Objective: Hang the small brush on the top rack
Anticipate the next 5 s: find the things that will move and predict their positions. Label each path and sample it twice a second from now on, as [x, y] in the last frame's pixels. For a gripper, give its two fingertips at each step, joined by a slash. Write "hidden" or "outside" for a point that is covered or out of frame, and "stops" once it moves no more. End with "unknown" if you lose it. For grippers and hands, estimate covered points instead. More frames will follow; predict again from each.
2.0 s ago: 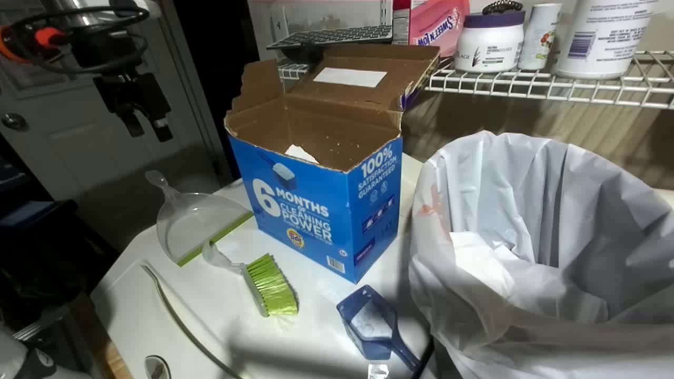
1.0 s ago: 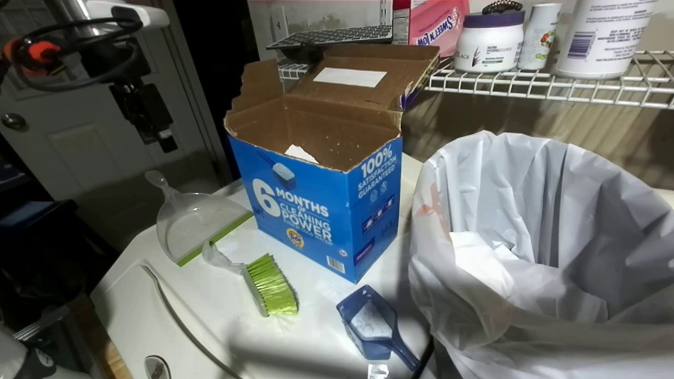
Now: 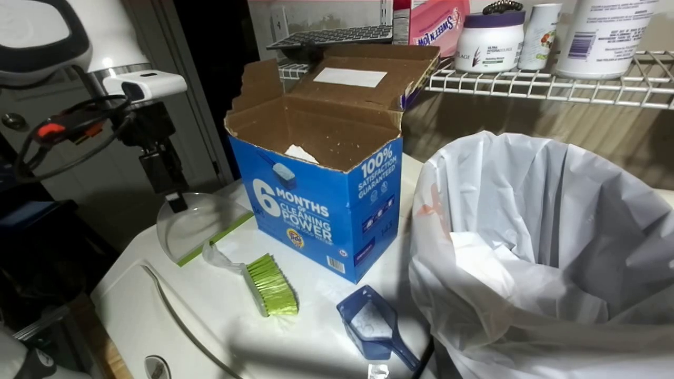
small brush with green bristles: [257, 279] [257, 279] [257, 279] [257, 279] [257, 279] [257, 279] [257, 279] [259, 275] [246, 274] [217, 248] [207, 218]
gripper: [182, 209]/[185, 192] [198, 237]/[212, 214] [203, 265]/[223, 240] [212, 268]/[230, 242] [225, 271]/[241, 242] [219, 283]/[237, 254] [221, 284]/[231, 268] [227, 279]/[229, 276] [210, 274]/[213, 271] [177, 243]/[182, 240] [184, 200]/[189, 198]

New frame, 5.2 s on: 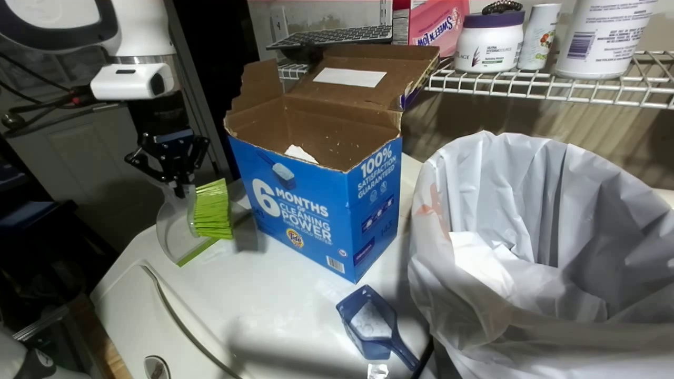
small brush with green bristles: [206, 205] [205, 204] [200, 183] [198, 148] [204, 117] [207, 102] [206, 94] [209, 69] [218, 39] [222, 30] [226, 29]
gripper: [183, 197]/[188, 194] [184, 198]/[189, 196] [184, 178]/[190, 176] [186, 136]/[190, 134] [198, 100]/[202, 98] [195, 91]/[199, 88] [196, 88]/[200, 86] [201, 54]/[205, 51] [205, 22]/[208, 18] [208, 14]/[210, 10] [209, 14]/[211, 10]

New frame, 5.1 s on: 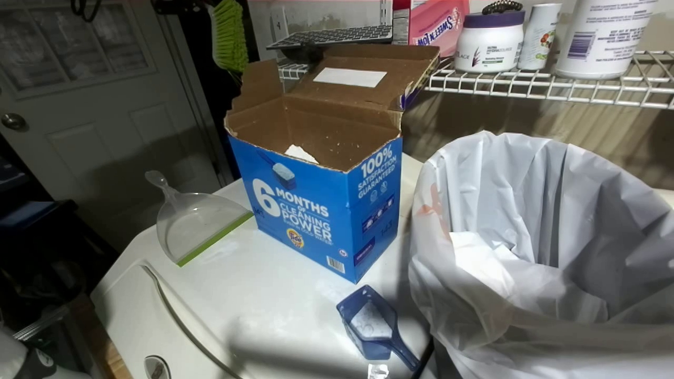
small brush with green bristles: [226, 28] [233, 19] [239, 10] [247, 3] hidden hidden hidden hidden hidden hidden hidden
gripper: [211, 11]/[213, 8] outside outside outside outside outside outside outside outside stops

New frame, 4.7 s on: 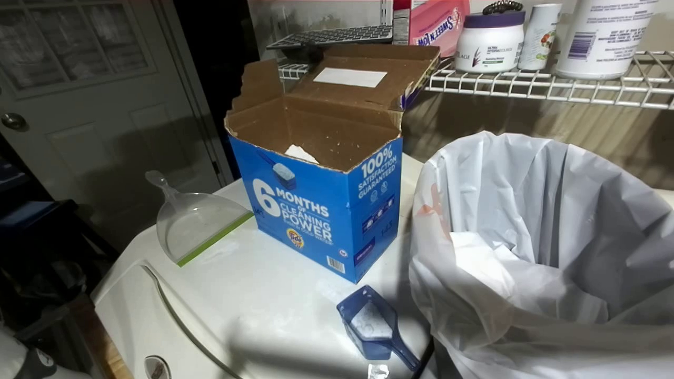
small brush with green bristles: hidden hidden [271, 1] [265, 8] [261, 9] [253, 5] hidden [263, 2] [260, 7] [257, 10] [255, 9]

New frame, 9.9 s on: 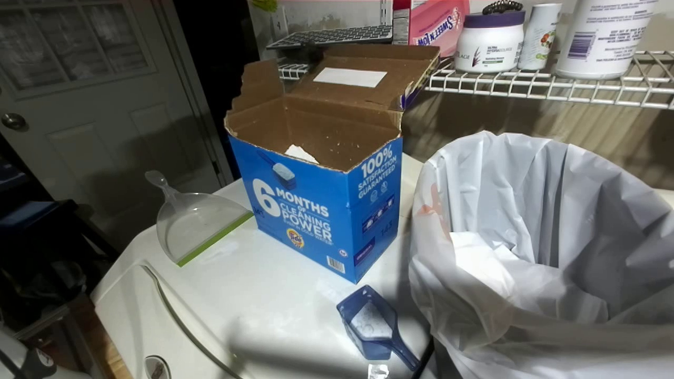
small brush with green bristles: [264, 3] [256, 6] [249, 9] [241, 11] stops

